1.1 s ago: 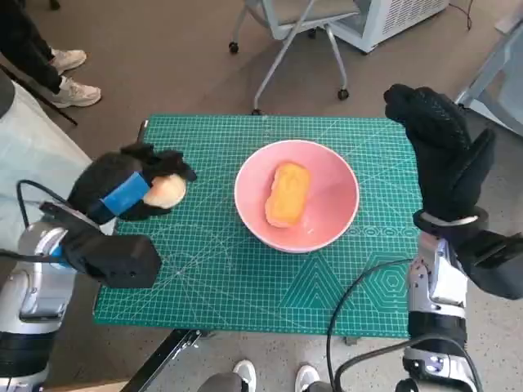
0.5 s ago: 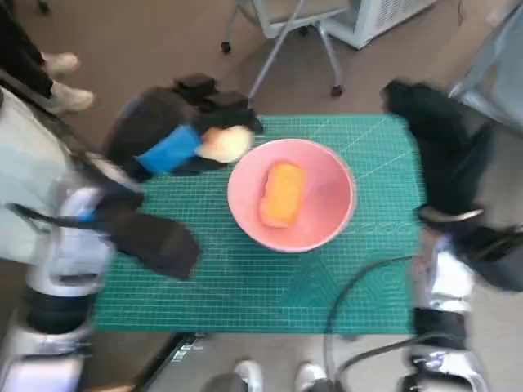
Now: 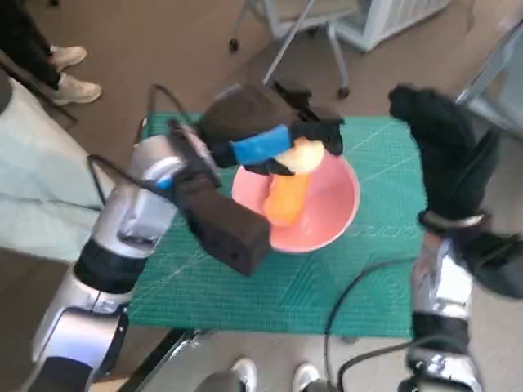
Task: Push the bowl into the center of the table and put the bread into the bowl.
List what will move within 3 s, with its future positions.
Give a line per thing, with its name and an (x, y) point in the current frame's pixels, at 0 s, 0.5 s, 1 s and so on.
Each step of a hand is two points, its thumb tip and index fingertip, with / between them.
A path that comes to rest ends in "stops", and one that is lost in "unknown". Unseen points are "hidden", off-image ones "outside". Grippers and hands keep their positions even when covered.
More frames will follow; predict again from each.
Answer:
round pale bread bun: (299, 154) (315, 174) (321, 185) (326, 196) (328, 201) stops
hand on the left: (293, 173)/(337, 152) (307, 194)/(347, 176) (304, 199)/(350, 162) (301, 204)/(352, 149) (287, 198)/(337, 124) (268, 154)/(278, 36) (245, 147)/(249, 24)
hand on the right: (494, 131)/(400, 90) (504, 138)/(409, 93) (505, 137)/(410, 91) (506, 135)/(411, 90) (509, 132)/(411, 86) (508, 126)/(407, 80) (505, 105)/(396, 59)

